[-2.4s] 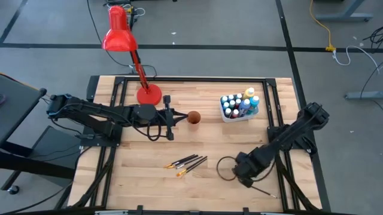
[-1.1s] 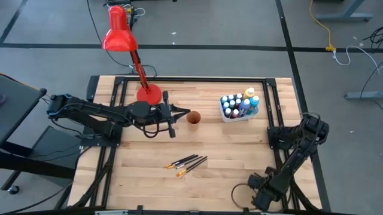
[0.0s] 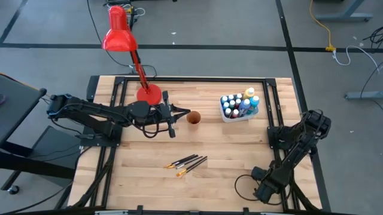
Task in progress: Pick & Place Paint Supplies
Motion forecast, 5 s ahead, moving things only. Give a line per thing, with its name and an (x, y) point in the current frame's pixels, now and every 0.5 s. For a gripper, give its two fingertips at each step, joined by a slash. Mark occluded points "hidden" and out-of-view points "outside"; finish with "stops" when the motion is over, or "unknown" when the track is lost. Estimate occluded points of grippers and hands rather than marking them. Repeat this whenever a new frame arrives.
thin black paintbrush: hidden hidden (223, 149) (222, 144) (220, 136) (218, 130) (218, 134) (218, 141) (217, 135) (212, 125) (208, 122)
robot's left gripper: (190, 110)/(190, 111) (190, 111)/(190, 112) (189, 112)/(189, 113) (185, 118)/(185, 120) (183, 125)/(183, 127) (184, 129)/(184, 132) (184, 129)/(184, 132) (184, 129)/(184, 132) (184, 129)/(184, 132) (185, 127)/(185, 130) (185, 126)/(185, 129)
robot's right gripper: (266, 181)/(267, 180) (251, 169)/(251, 169) (233, 155)/(233, 155) (216, 145)/(216, 145) (214, 131)/(214, 129) (216, 134)/(217, 129) (216, 134)/(216, 133) (215, 147)/(215, 147) (213, 149)/(213, 148) (211, 119)/(211, 119) (212, 117)/(212, 117)

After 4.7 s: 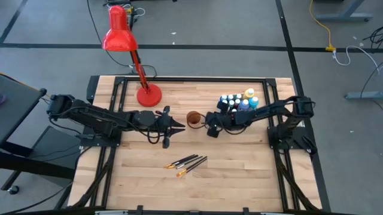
thin black paintbrush: (209, 122) (207, 122) (204, 122) (202, 121) (200, 120) (198, 120) (195, 118) (192, 117) stops
black paintbrush with gold ferrule: (180, 161) (180, 161) (180, 161) (180, 161) (180, 161) (180, 161) (181, 161) (182, 161) (182, 161) hidden (182, 113)
robot's left gripper: (185, 127)/(185, 130) (185, 127)/(185, 130) (177, 141)/(177, 146) (173, 157)/(174, 163) (169, 164)/(170, 170) (162, 166)/(164, 172) (164, 164)/(166, 169) (165, 167)/(165, 167) (169, 164)/(169, 164) (170, 129)/(170, 129) (170, 113)/(170, 113)
robot's right gripper: (210, 117)/(210, 117) (212, 116)/(212, 116) (210, 120)/(210, 120) (209, 118)/(209, 118) (206, 118)/(206, 118) (203, 122)/(203, 122) (198, 123)/(198, 122) (198, 124)/(198, 124) (212, 128)/(212, 128) (224, 135)/(224, 134) (220, 142)/(220, 141)

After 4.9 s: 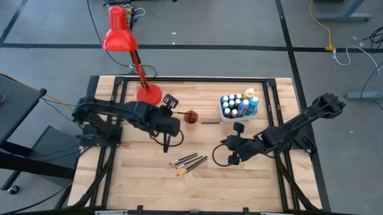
thin black paintbrush: (214, 123) (214, 123) (214, 123) (214, 123) (214, 123) hidden (214, 116) (213, 116) (211, 116) (210, 116) (208, 116)
robot's left gripper: (170, 112)/(170, 112) (172, 110)/(172, 110) (186, 113)/(185, 113) (197, 113)/(196, 114) (201, 110)/(199, 113) (203, 112)/(201, 117) (197, 121)/(196, 126) stops
robot's right gripper: (221, 141)/(221, 141) (219, 146)/(219, 146) (218, 143)/(218, 142) (215, 142)/(215, 142) (213, 138)/(214, 133) (207, 126)/(209, 121) (209, 124)/(210, 121) (211, 133)/(212, 129) (216, 130)/(218, 127) (224, 129)/(224, 128) (223, 118)/(223, 118)

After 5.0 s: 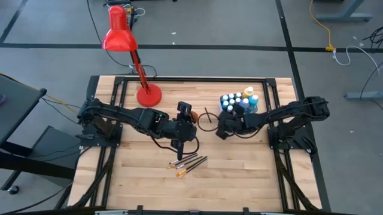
brown cup: (191, 119) (191, 119) (191, 119) (191, 119) (191, 119) (191, 119) (191, 119) (191, 119) (191, 119) (186, 119) (184, 120)
thin black paintbrush: hidden hidden hidden hidden hidden hidden (190, 116) (190, 116) (190, 116) (184, 117) (182, 117)
thin black paintbrush: (208, 116) (209, 116) (209, 116) (209, 116) (207, 118) (206, 120) (208, 122) (204, 125) (199, 124) (193, 119) (185, 118)
black paintbrush with gold ferrule: hidden hidden hidden hidden hidden hidden (191, 115) (191, 115) (191, 115) (184, 116) (181, 116)
robot's left gripper: (194, 120)/(193, 125) (194, 120)/(193, 125) (194, 122)/(193, 127) (194, 120)/(193, 125) (194, 118)/(193, 123) (192, 120)/(191, 125) (189, 125)/(188, 130) (181, 121)/(180, 126) stops
robot's right gripper: (223, 118)/(223, 118) (216, 124)/(216, 124) (216, 129)/(217, 128) (211, 131)/(215, 126) (212, 128)/(214, 126) (215, 128)/(215, 128) (226, 123)/(226, 123) (217, 127)/(217, 127) (210, 122)/(210, 122) (203, 118)/(203, 117) (204, 112)/(202, 108)

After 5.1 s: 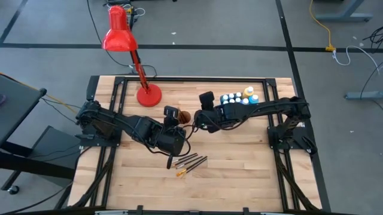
black paintbrush with silver ferrule: (183, 159) (183, 159) (183, 159) (183, 159) (183, 159) (183, 158) (185, 157) (184, 141) (179, 115) hidden hidden
robot's left gripper: (180, 122)/(179, 127) (165, 117)/(166, 122) (176, 151)/(177, 156) (173, 161)/(174, 166) (171, 161)/(171, 166) (170, 159)/(170, 163) (173, 161)/(173, 161) (175, 149)/(175, 150) (171, 111)/(171, 111) (168, 110)/(168, 110) (176, 113)/(175, 113)
robot's right gripper: (204, 110)/(203, 106) (218, 119)/(218, 115) (211, 147)/(211, 142) stops

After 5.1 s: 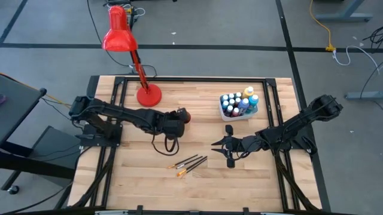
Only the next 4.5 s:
robot's left gripper: (178, 114)/(177, 114) (181, 118)/(181, 118) (186, 114)/(184, 116) (189, 113)/(190, 118) (193, 122)/(194, 127) (178, 136)/(180, 141) (173, 145)/(176, 150) stops

